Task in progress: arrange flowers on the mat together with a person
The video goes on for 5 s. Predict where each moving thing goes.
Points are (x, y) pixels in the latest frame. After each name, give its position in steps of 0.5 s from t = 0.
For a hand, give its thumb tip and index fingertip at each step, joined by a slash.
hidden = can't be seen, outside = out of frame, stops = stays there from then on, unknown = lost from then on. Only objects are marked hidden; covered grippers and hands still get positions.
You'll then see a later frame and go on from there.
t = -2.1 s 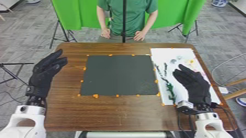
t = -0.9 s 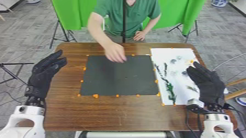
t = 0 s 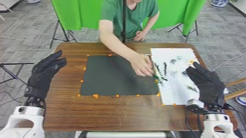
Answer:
green leafy stem: (157, 77) (98, 86) (96, 85) stops
three-branched olive green sprig: (200, 90) (200, 90) (200, 90) (200, 90) (200, 90) (200, 90) (200, 90) (200, 91) (200, 92) (196, 81) (175, 70)
right robot hand: (191, 77)/(186, 69) (190, 77)/(186, 69) (190, 77)/(185, 70) (191, 77)/(187, 69) (207, 75)/(204, 69) (200, 86)/(210, 82) (198, 92)/(211, 85) (198, 95)/(209, 89) (199, 95)/(206, 91) (196, 83)/(202, 84) (175, 73)/(181, 78)
human hand on the left: (153, 69)/(154, 74) (100, 76)/(98, 80) (100, 69)/(100, 74) (108, 36)/(109, 40) (109, 31)/(110, 35) stops
human hand on the right: (136, 34)/(134, 39) (135, 34)/(133, 39) (135, 34)/(133, 39) (135, 33)/(133, 38) (135, 34)/(134, 39) (136, 34)/(136, 40) (141, 37)/(147, 42) stops

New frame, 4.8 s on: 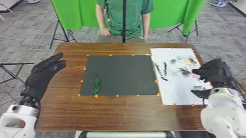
three-branched olive green sprig: (192, 69) (150, 72) (127, 77) (122, 81) (118, 84) stops
left robot hand: (57, 67)/(65, 61) (57, 69)/(65, 62) (37, 71)/(47, 66) (39, 75)/(49, 70) (41, 77)/(50, 72) stops
right robot hand: (192, 71)/(199, 76) (150, 76)/(156, 80) (127, 79)/(134, 83) (123, 82)/(129, 84) (120, 84)/(126, 85) (116, 81)/(125, 83) (120, 83)/(128, 88) (115, 81)/(124, 89) (112, 82)/(120, 89) (110, 82)/(118, 89) (119, 79)/(126, 79)

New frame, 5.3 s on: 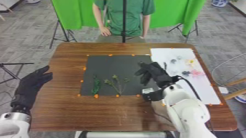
dark forked stem: (162, 72) (162, 72) (162, 72) (157, 73) (146, 76) (137, 79) (136, 82) stops
left robot hand: (43, 78)/(52, 73) (46, 77)/(55, 72) (49, 77)/(58, 72) (52, 75)/(61, 70) (55, 71)/(63, 68) (57, 68)/(66, 66) (57, 68)/(66, 66) (57, 68)/(66, 66) (56, 68)/(66, 67) stops
right robot hand: (135, 74)/(139, 64) (157, 76)/(157, 65) (179, 77)/(176, 67) (190, 77)/(185, 68) (186, 77)/(181, 68) (183, 76)/(178, 69) (181, 77)/(176, 69) (180, 77)/(175, 70) (175, 72)/(176, 65) (170, 68)/(174, 61) (168, 68)/(173, 62)
human hand on the left: (109, 30)/(110, 34) (127, 44)/(128, 48) (145, 58)/(146, 62) (152, 68)/(152, 72) (144, 72)/(143, 76) (137, 75)/(135, 78) (137, 73)/(132, 77) (110, 39)/(109, 43) (108, 31)/(109, 35) stops

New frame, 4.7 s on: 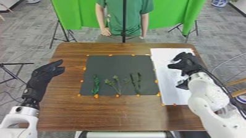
white flower: (174, 73) (174, 73) (174, 73) (174, 73) (173, 74) (168, 61) (123, 47) (85, 65) (86, 73) (87, 80) (89, 82)
left robot hand: (55, 69)/(65, 67) (55, 69)/(65, 67) (55, 69)/(65, 67) (55, 69)/(65, 67) (54, 69)/(63, 67) (36, 66)/(47, 64) (25, 75)/(36, 72) (28, 78)/(38, 75) (30, 78)/(40, 75) stops
right robot hand: (168, 66)/(173, 60) (168, 70)/(173, 63) (168, 73)/(173, 67) (170, 75)/(174, 70) (171, 76)/(173, 72) (167, 64)/(170, 59) (124, 49)/(124, 44) (86, 67)/(84, 62) (88, 74)/(85, 70) (89, 78)/(86, 74) (87, 68)/(88, 60)

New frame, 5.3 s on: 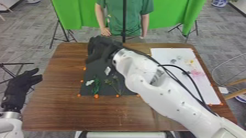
dark blue flower: (186, 73) hidden (186, 73) hidden hidden hidden (108, 60) (101, 67) (95, 71) stops
left robot hand: (32, 79)/(42, 76) (33, 80)/(43, 77) (47, 77)/(56, 77) (50, 74)/(59, 73) (51, 73)/(60, 73) (51, 73)/(60, 73) (48, 74)/(57, 73) (37, 77)/(47, 75) (34, 78)/(44, 76) (40, 77)/(49, 76) (43, 76)/(53, 76)
right robot hand: (86, 62)/(89, 51) (156, 28)/(151, 15) (184, 67)/(177, 55) (183, 75)/(177, 65) (184, 75)/(178, 64) (186, 74)/(180, 63) (186, 75)/(180, 64) (186, 75)/(180, 64) (185, 75)/(180, 64) (184, 69)/(181, 62) (185, 68)/(186, 62)
human hand on the left: (110, 31)/(110, 35) (110, 29)/(111, 34) (110, 30)/(110, 35) (117, 41)/(118, 45) (158, 58)/(162, 66) (180, 68)/(183, 74) (136, 62)/(136, 66) (101, 63)/(100, 67) (102, 42)/(101, 46) (107, 29)/(108, 33) (109, 31)/(111, 35)

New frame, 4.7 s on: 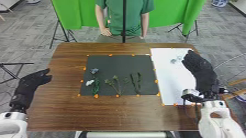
pink flower: hidden hidden hidden (192, 69) (176, 58) (161, 48) (135, 57) (106, 72) (107, 76) (108, 79) (107, 80)
left robot hand: (42, 76)/(52, 76) (44, 76)/(53, 76) (46, 77)/(55, 77) (47, 77)/(55, 77) (47, 77)/(55, 77) (47, 77)/(55, 77) (49, 76)/(57, 77) (51, 76)/(60, 77) stops
right robot hand: (184, 65)/(183, 60) (186, 69)/(188, 64) (188, 73)/(194, 68) (185, 72)/(192, 66) (171, 61)/(177, 55) (158, 51)/(163, 45) (133, 60)/(135, 54) (105, 74)/(103, 68) (107, 76)/(104, 71) (113, 72)/(109, 67) (132, 47)/(128, 39)

